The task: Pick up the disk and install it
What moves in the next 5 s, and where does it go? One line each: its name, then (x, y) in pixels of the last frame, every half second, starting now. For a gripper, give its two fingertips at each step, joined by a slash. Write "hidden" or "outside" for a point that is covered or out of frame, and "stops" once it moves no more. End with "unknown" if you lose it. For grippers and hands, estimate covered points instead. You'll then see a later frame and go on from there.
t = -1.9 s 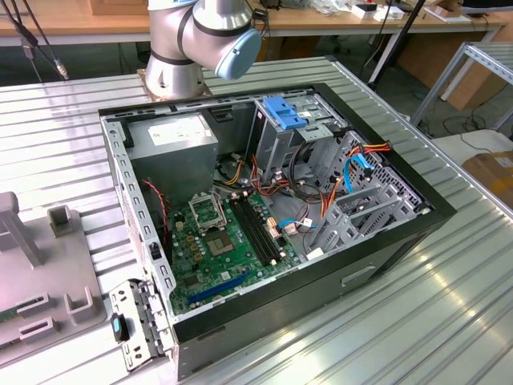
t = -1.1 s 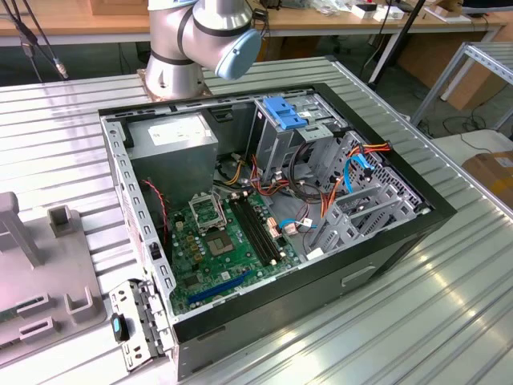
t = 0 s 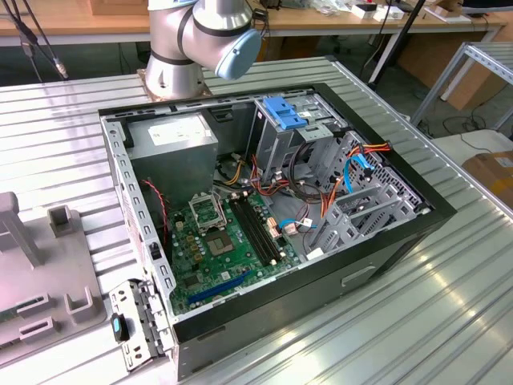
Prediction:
hard disk in blue caddy: hidden hidden hidden hidden hidden hidden hidden (1, 130) (2, 126) (5, 119) (6, 111)

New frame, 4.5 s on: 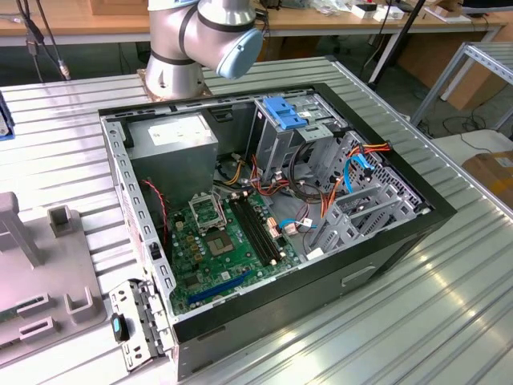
hard disk in blue caddy: (5, 119) (6, 111) (8, 104) (10, 97) (11, 90) (13, 82) (14, 79) (16, 76) (17, 73) (19, 71) (20, 69)

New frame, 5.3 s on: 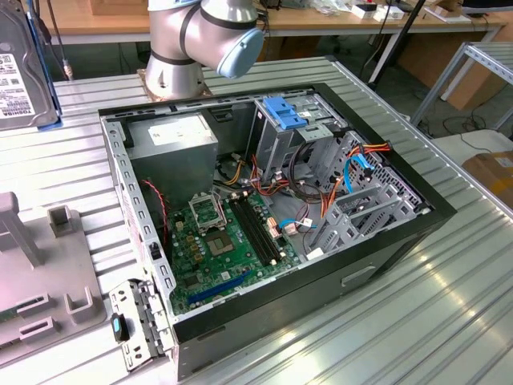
hard disk in blue caddy: (21, 68) (25, 66) (30, 64) (34, 63) (37, 61) (39, 61) (41, 60) (43, 60) (46, 59) (50, 59) (53, 58)
gripper: outside outside outside outside outside outside outside outside outside outside/(2, 24) (7, 9)/(10, 24)

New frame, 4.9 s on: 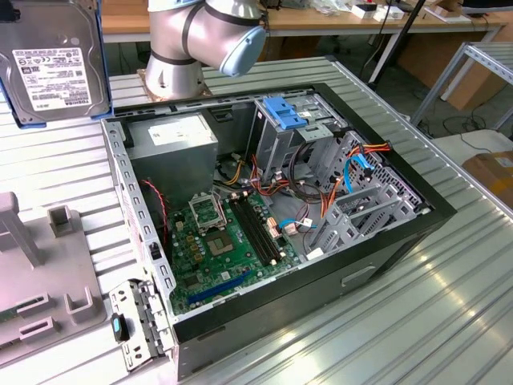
hard disk in blue caddy: (52, 59) (59, 57) (67, 56) (73, 55) (81, 55) (90, 54) (101, 53) (117, 51) (137, 50) (156, 48) (172, 47)
gripper: (5, 10)/(8, 24) (15, 9)/(18, 23) (27, 8)/(31, 22) (36, 8)/(40, 22) (47, 7)/(51, 21) (54, 7)/(59, 20) (68, 6)/(73, 19) (88, 4)/(93, 17) (108, 4)/(114, 16) (138, 3)/(145, 14) (148, 3)/(155, 15)

